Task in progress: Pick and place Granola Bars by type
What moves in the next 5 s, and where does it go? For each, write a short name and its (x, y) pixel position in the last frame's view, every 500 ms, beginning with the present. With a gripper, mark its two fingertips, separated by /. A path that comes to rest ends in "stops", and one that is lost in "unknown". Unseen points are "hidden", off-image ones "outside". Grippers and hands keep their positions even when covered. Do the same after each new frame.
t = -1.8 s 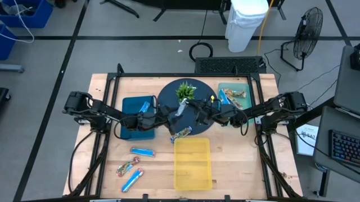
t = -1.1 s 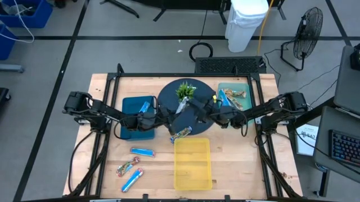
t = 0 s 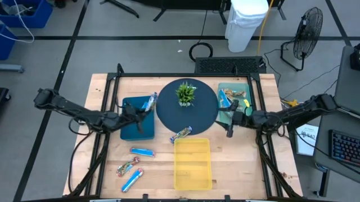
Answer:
light blue and silver granola bar: (151, 103) (146, 107) (144, 113) (142, 120) (141, 127) stops
dark blue and silver granola bar: (181, 134) (181, 134) (181, 134) (181, 134) (181, 134) (181, 134) (181, 134) (181, 134) (181, 134) (180, 133) (174, 125)
robot's left gripper: (152, 109)/(152, 109) (146, 111)/(146, 111) (139, 123)/(139, 123) (136, 131)/(138, 132) (138, 131)/(140, 132) (164, 130)/(164, 133) (174, 128)/(176, 135) (175, 131)/(178, 138) (174, 133)/(177, 140) (173, 134)/(175, 140) (169, 129)/(170, 129)

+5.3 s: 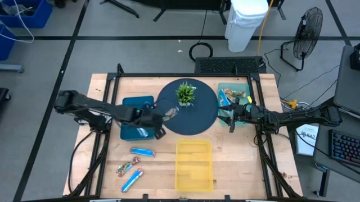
dark blue and silver granola bar: (169, 115) (164, 112) (159, 110) (154, 110) (146, 110) (138, 110) (133, 112) (130, 114) hidden hidden hidden
robot's left gripper: (164, 120)/(164, 120) (158, 115)/(158, 116) (154, 115)/(154, 115) (147, 115)/(147, 115) (139, 114)/(139, 114) (136, 118)/(137, 118) (134, 120)/(134, 120) (130, 120)/(130, 120) stops
robot's right gripper: (217, 115)/(219, 108) (217, 115)/(219, 108) (220, 113)/(222, 105) (224, 114)/(226, 106) stops

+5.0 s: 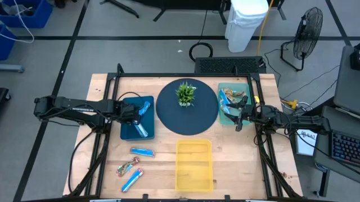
robot's left gripper: (128, 119)/(130, 120) (125, 119)/(133, 120) (129, 118)/(137, 120) (155, 109)/(158, 119) (154, 139)/(153, 151) (153, 153)/(155, 164) (158, 156)/(163, 165) (154, 155)/(156, 165) (145, 153)/(145, 162) (141, 149)/(141, 158) (143, 147)/(143, 156)

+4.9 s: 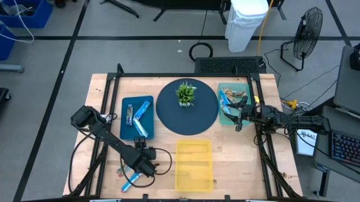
bright blue granola bar: (142, 151) hidden hidden (161, 157) (175, 152) (190, 146) (192, 145) (195, 157) (196, 160) stops
robot's left gripper: (143, 147)/(143, 156) (142, 151)/(142, 154) (142, 155)/(142, 155) (163, 157)/(163, 157) (186, 155)/(186, 155) (194, 146)/(194, 146) (193, 147)/(193, 148) (192, 145)/(192, 150) (152, 168)/(153, 173) (145, 169)/(148, 174) (130, 164)/(134, 167)

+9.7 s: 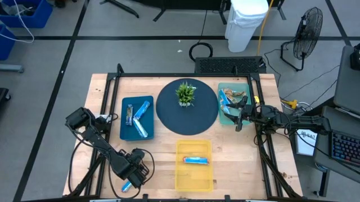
granola bar with red-ended wrapper: hidden hidden hidden hidden hidden (180, 165) (188, 155) (190, 147) (190, 149) (190, 151) (199, 153)
robot's left gripper: (132, 161)/(138, 166) (134, 163)/(137, 166) (136, 165)/(136, 166) (142, 166)/(142, 167) (166, 165)/(166, 165) (190, 175)/(190, 175) (196, 156)/(196, 156) (197, 149)/(197, 149) (198, 151)/(198, 151) (196, 152)/(196, 154) (195, 150)/(195, 155)

